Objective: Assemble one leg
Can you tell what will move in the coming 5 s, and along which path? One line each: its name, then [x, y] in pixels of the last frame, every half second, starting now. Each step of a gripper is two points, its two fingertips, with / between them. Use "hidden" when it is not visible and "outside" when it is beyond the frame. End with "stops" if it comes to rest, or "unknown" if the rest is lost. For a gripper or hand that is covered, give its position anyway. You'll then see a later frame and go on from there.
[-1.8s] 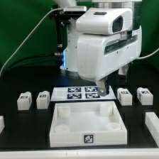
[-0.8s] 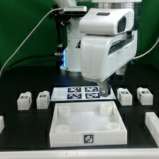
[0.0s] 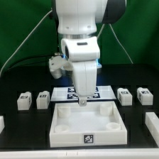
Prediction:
white square tabletop: [87, 124] [87, 124] [88, 126] [87, 127] [86, 128] [91, 130] [111, 134] [118, 135] stops
gripper: [82, 103]/[77, 93] [82, 110]/[81, 98] [83, 117]/[82, 104] [82, 111]/[82, 109] [82, 111]/[82, 110] [84, 112]/[84, 111] [103, 117]/[103, 116] [109, 118]/[109, 116] [109, 121]/[108, 113] [110, 124]/[107, 110] [110, 125]/[106, 110]

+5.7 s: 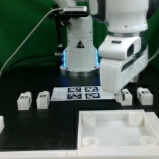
white table leg with tags: [145, 96] [145, 96] [145, 96] [145, 96] [145, 96] [145, 96] [145, 96] [146, 96] [146, 96] [144, 89] [142, 66]
gripper: [121, 101]/[130, 90] [127, 96]/[146, 89] [146, 93]/outside [140, 91]/outside [138, 87]/outside [138, 93]/outside [138, 97]/outside [144, 97]/[154, 96] [144, 97]/[154, 96] [142, 92]/[152, 90] [139, 67]/[150, 65]

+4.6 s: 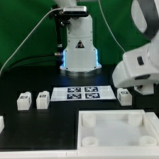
white table leg with tags: [144, 87] [142, 68] [140, 76] [142, 72] [143, 81] [153, 100] [152, 114] [152, 117] [150, 120] [150, 123] [149, 124]
gripper: [140, 86]/[151, 85] [138, 65]/[149, 63] [135, 70]/[147, 68] [133, 61]/[147, 60] [134, 72]/[148, 70] [148, 90]/outside [143, 105]/[157, 102] [143, 110]/[158, 107] [142, 109]/[156, 107] [141, 114]/[155, 112] [142, 116]/[156, 113]

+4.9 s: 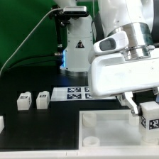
white table leg with tags: [151, 124] [147, 123] [147, 123] [147, 123] [147, 123] [148, 123] [149, 122] [150, 122] [151, 123] [149, 123] [150, 123]
gripper: [142, 115]/[156, 112] [133, 117]/outside [133, 118]/outside [135, 106]/outside [138, 113]/outside [136, 119]/outside [142, 117]/[156, 113] [144, 117]/outside [149, 115]/outside [148, 117]/[151, 123] [144, 115]/outside

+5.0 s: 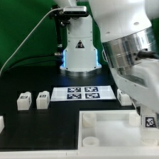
gripper: [144, 115]/outside [140, 115]/outside [137, 120]/outside [142, 118]/[158, 120] [149, 118]/[154, 125] [147, 115]/outside [136, 118]/outside [137, 122]/outside [143, 120]/[158, 122] [145, 119]/[151, 125] [140, 117]/[157, 127]

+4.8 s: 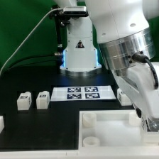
gripper: [144, 118]/[152, 127] [136, 117]/outside [131, 122]/outside [139, 121]/[157, 119] [144, 118]/[157, 122] [153, 116]/[156, 124] [141, 118]/outside [135, 119]/outside [141, 121]/outside [144, 119]/[153, 125] [149, 118]/[149, 126]

